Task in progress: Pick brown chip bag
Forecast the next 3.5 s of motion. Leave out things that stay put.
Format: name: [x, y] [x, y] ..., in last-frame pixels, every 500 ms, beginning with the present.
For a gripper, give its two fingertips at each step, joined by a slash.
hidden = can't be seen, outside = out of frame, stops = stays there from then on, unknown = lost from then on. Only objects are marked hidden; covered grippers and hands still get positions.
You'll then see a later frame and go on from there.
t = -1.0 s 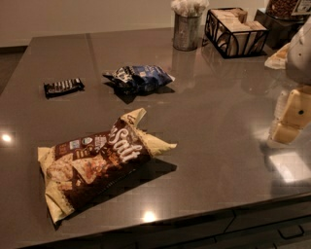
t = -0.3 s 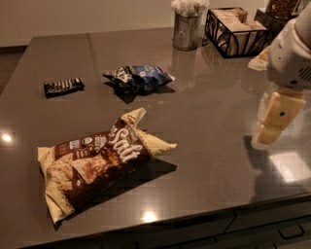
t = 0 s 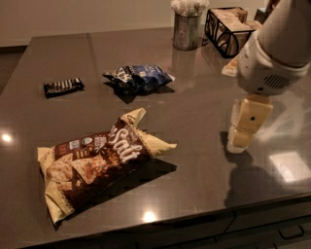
brown chip bag: [96, 163] [96, 163] [96, 163] [88, 169] [80, 174] [84, 165] [97, 145] [109, 127]
robot gripper: [235, 151]/[224, 72] [196, 159]/[184, 84] [166, 167]/[154, 95] [149, 165]/[142, 122] [133, 163]/[130, 149] [129, 141]/[128, 133] [131, 110]/[128, 103] [130, 91]/[127, 85]

